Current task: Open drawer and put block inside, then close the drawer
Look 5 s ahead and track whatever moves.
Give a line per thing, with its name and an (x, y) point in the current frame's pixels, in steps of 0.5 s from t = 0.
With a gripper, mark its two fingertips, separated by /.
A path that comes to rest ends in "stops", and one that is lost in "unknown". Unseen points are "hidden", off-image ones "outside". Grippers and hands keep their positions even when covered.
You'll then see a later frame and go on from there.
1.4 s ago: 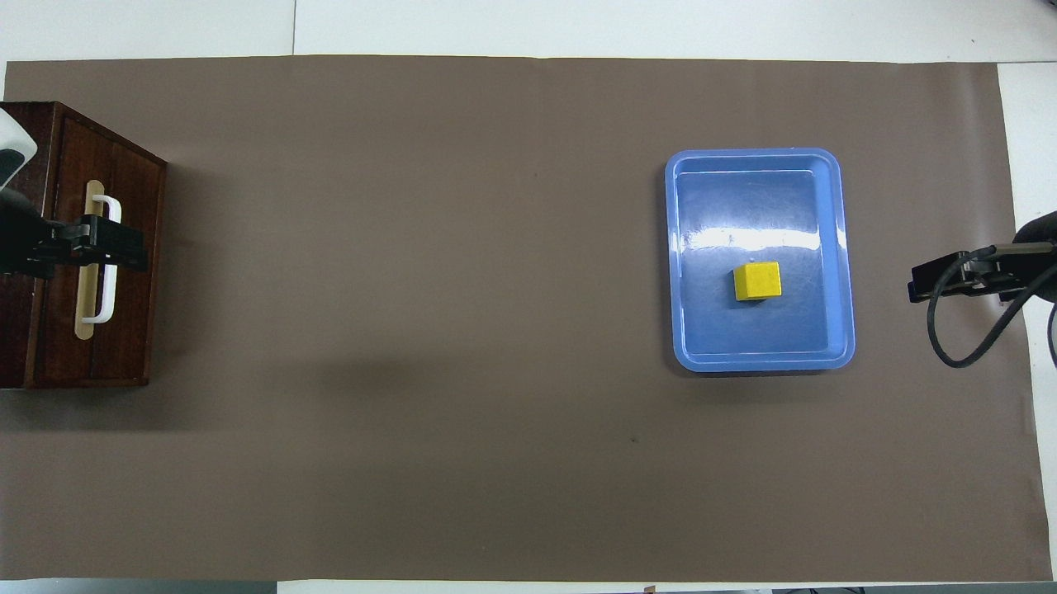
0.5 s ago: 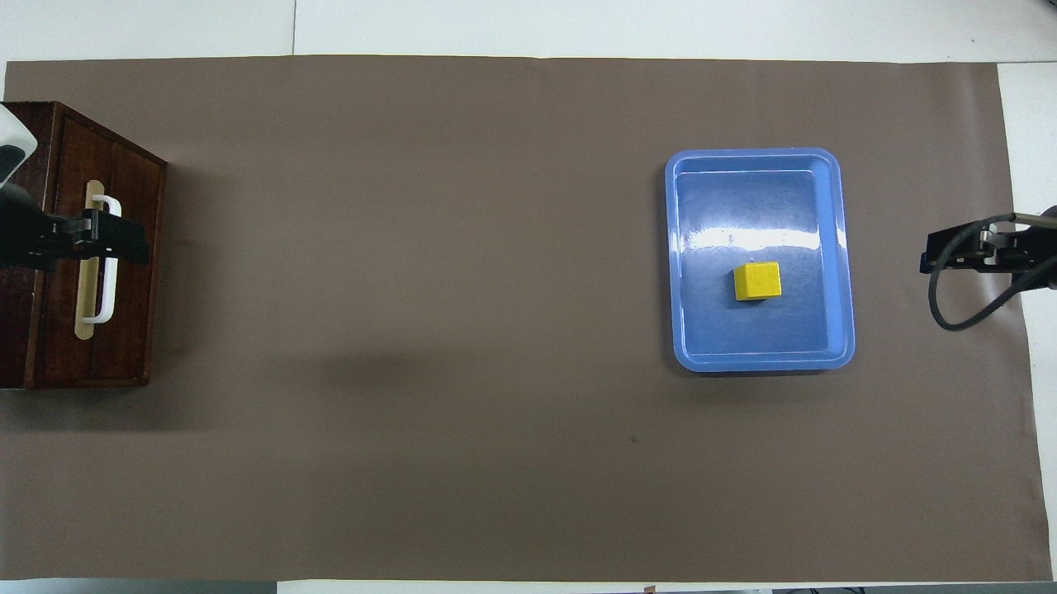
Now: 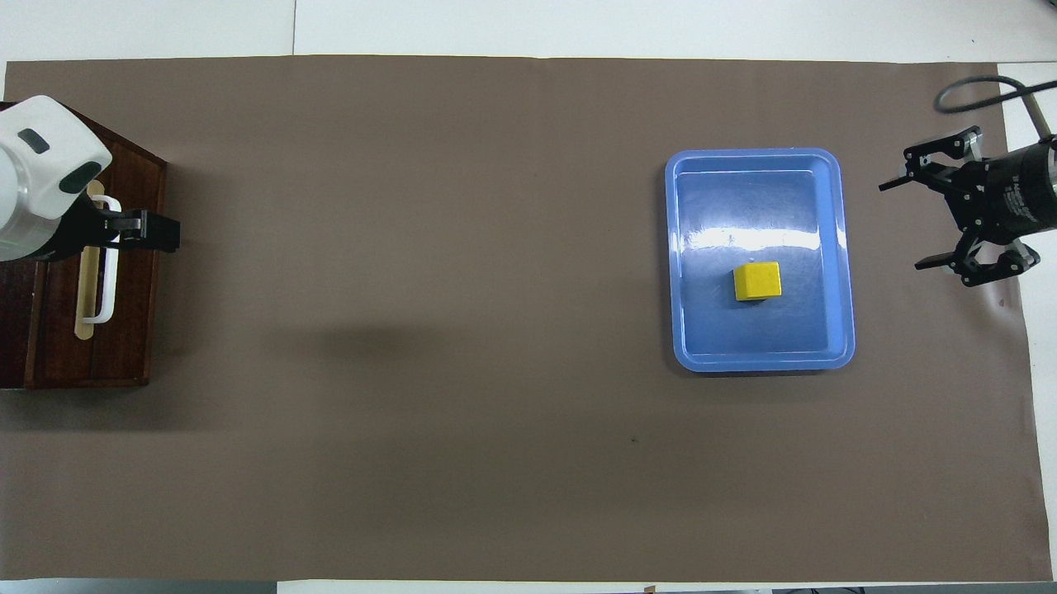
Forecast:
yellow block: (758, 280) (758, 280) (758, 280) (758, 280) (758, 280) (758, 280) (758, 280) (758, 280) (758, 280) (715, 255) (628, 244)
wooden drawer with white handle: (26, 251) (26, 251) (26, 251) (37, 251) (74, 251) (121, 251) stops
robot's left gripper: (165, 241)/(79, 241) (184, 232)/(103, 219) (165, 236)/(89, 220) (179, 250)/(107, 234) (245, 245)/(175, 231) (291, 249)/(223, 236) (294, 248)/(226, 235) (285, 221)/(209, 218) (200, 177)/(122, 211) (207, 167)/(147, 225) (209, 162)/(167, 234)
robot's right gripper: (923, 260)/(887, 189) (866, 256)/(864, 186) (816, 298)/(806, 236) (807, 298)/(799, 239) (790, 303)/(784, 245) (775, 306)/(772, 249) (768, 306)/(766, 250) (762, 304)/(760, 254) (758, 296)/(755, 263) (749, 276)/(744, 241) (630, 262)/(626, 224)

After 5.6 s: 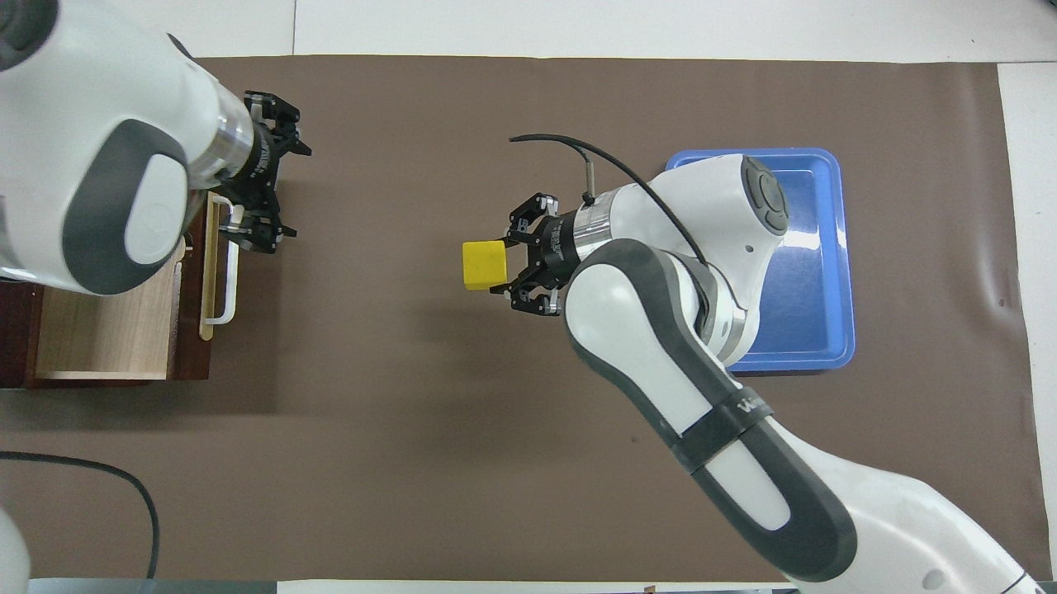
yellow block: (486, 264) (448, 275) (449, 272) (449, 272) (449, 272) (449, 272) (445, 269) (348, 248) (176, 228) (118, 241) (134, 261)
robot's left gripper: (298, 152)/(284, 227) (405, 181)/(400, 253) (420, 223)/(416, 292) (444, 239)/(440, 308) (444, 251)/(443, 294) (443, 252)/(443, 292) (440, 247)/(440, 287) (364, 218)/(363, 262) (170, 199)/(161, 245) (110, 219)/(101, 261) (128, 241)/(123, 280)
robot's right gripper: (496, 287)/(495, 247) (453, 299)/(454, 259) (458, 295)/(459, 256) (460, 294)/(461, 255) (460, 295)/(461, 255) (459, 295)/(461, 256) (470, 289)/(472, 244) (510, 278)/(515, 211) (691, 274)/(665, 207) (930, 261)/(858, 225) (1022, 275)/(935, 269)

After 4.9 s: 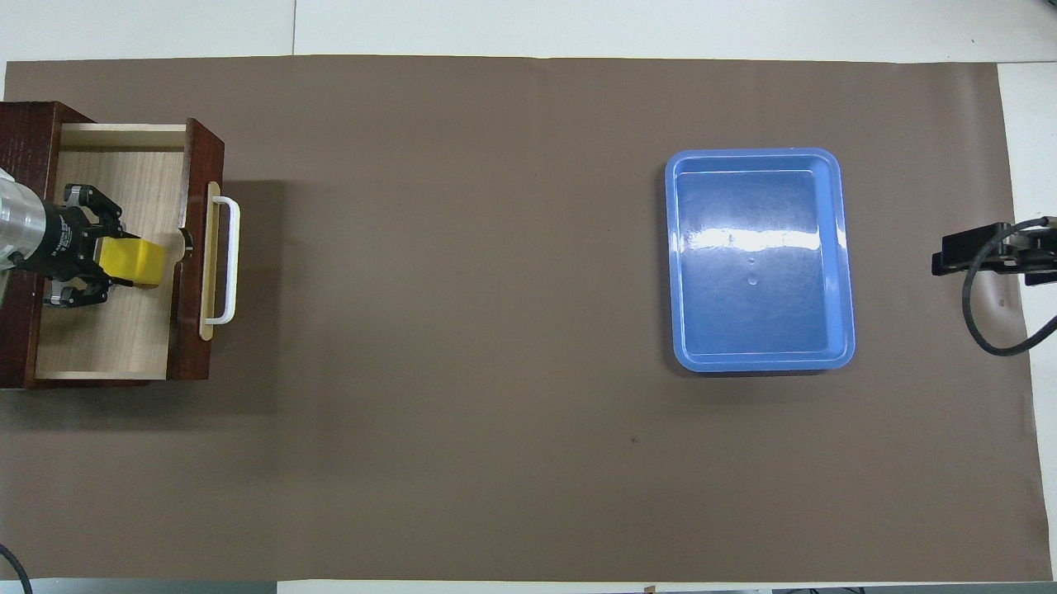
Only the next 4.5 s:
yellow block: (134, 261) (134, 261) (134, 261) (130, 261) (102, 261) hidden hidden hidden hidden hidden
wooden drawer with white handle: (129, 251) (129, 251) (129, 251) (125, 251) (97, 251) (31, 251) stops
robot's left gripper: (128, 240)/(122, 278) (126, 224)/(118, 287) (198, 188)/(187, 259) (232, 215)/(221, 280) (172, 208)/(162, 275) (76, 204)/(69, 272) (78, 203)/(68, 271) (89, 238)/(32, 304) (130, 269)/(49, 307) (141, 276)/(53, 291)
robot's right gripper: (1028, 273)/(940, 264) (994, 293)/(909, 291) (998, 291)/(912, 291) (990, 291)/(904, 292) stops

